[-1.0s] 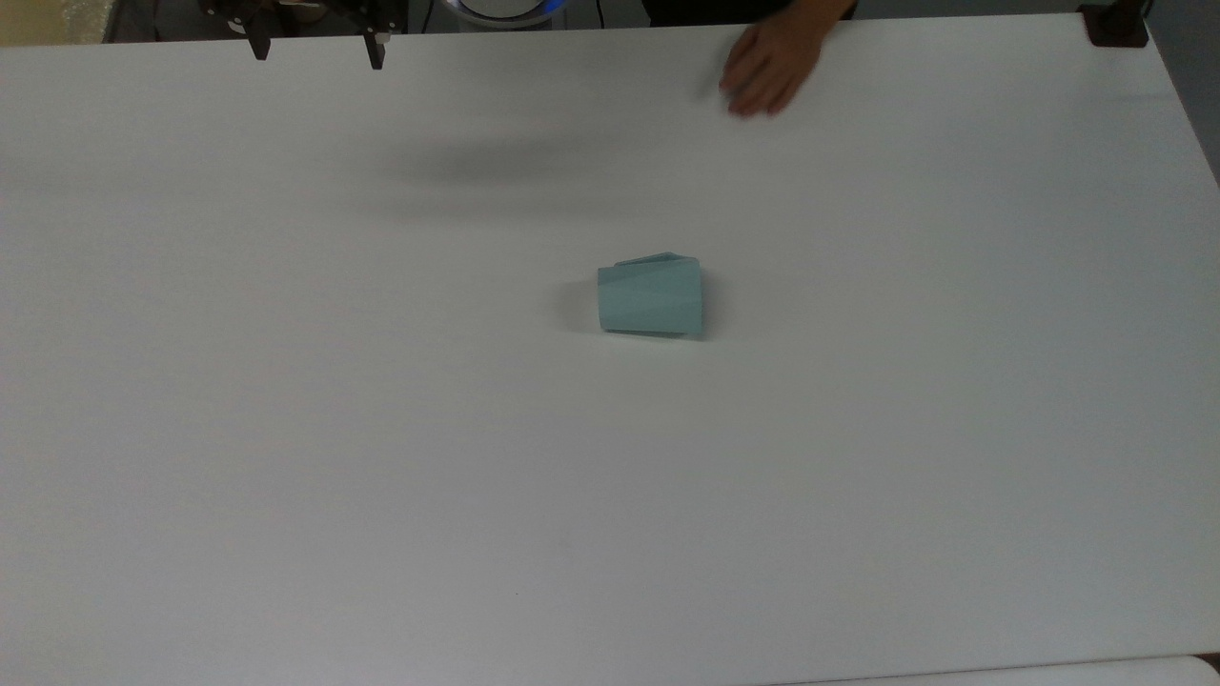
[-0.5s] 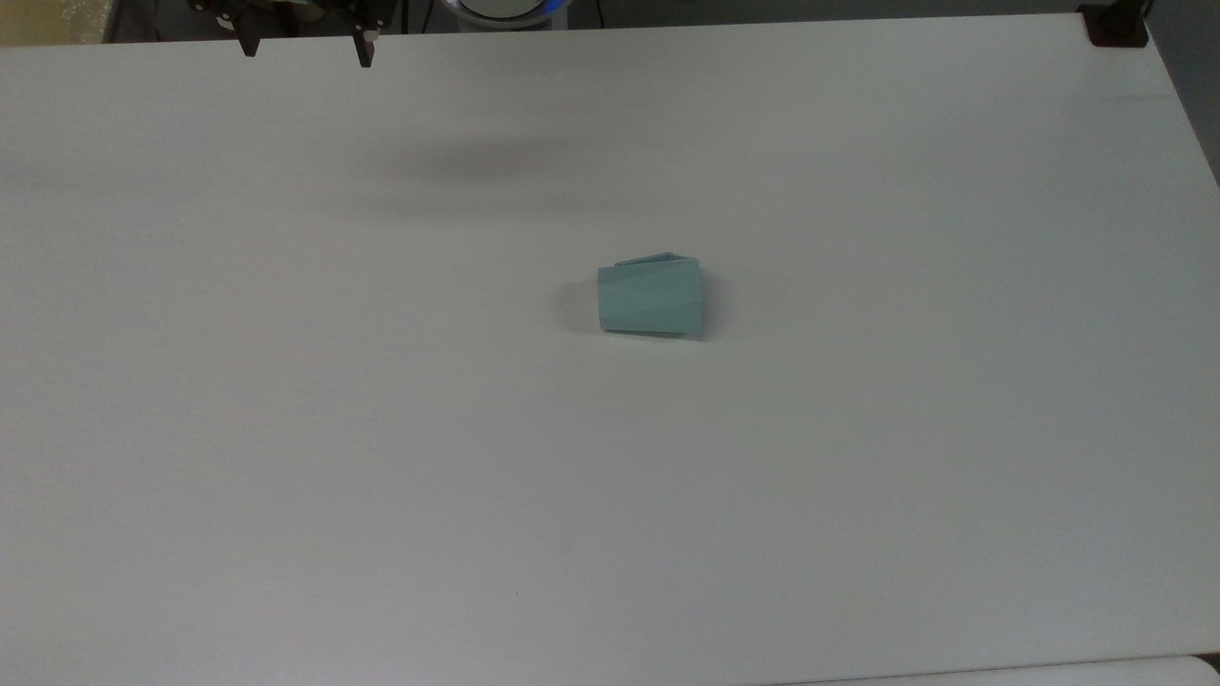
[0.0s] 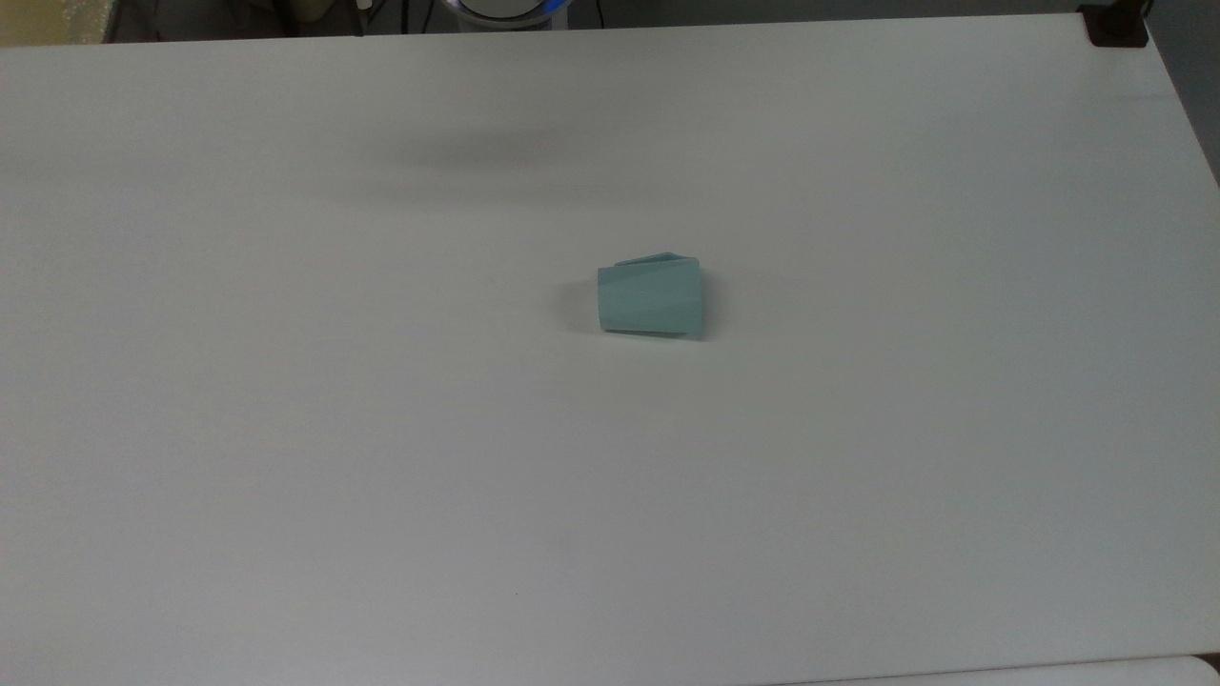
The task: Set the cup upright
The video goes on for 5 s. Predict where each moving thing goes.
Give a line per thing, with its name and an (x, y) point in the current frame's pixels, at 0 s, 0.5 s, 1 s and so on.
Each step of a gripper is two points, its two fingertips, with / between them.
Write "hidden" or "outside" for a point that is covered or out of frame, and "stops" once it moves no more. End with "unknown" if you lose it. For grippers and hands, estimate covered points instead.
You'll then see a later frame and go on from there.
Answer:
robot gripper: outside outside (488, 46)/(597, 90) (645, 112)/(718, 161) (724, 168)/(774, 215) (734, 239)/(774, 279) (691, 272)/(726, 308) (666, 285)/(689, 317) (652, 294)/(662, 307) (642, 295)/(648, 300) (636, 284)/(641, 289)

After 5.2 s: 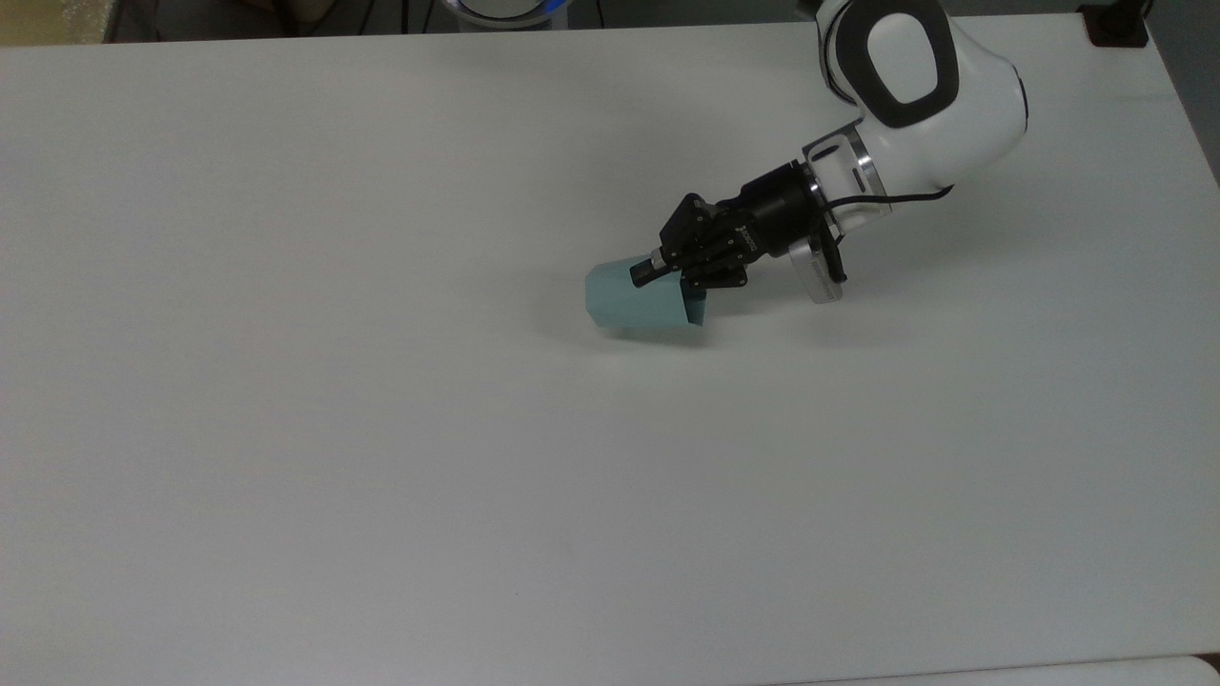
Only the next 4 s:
teal hexagonal cup: (644, 292) (606, 253) (516, 199) (432, 199) (424, 229) (432, 244) stops
robot gripper: (633, 278)/(639, 284) (568, 239)/(577, 245) (460, 200)/(473, 203) (383, 206)/(395, 210) (378, 237)/(390, 240) (383, 250)/(406, 256) (358, 206)/(418, 221) (312, 110)/(414, 129) (294, 67)/(404, 78)

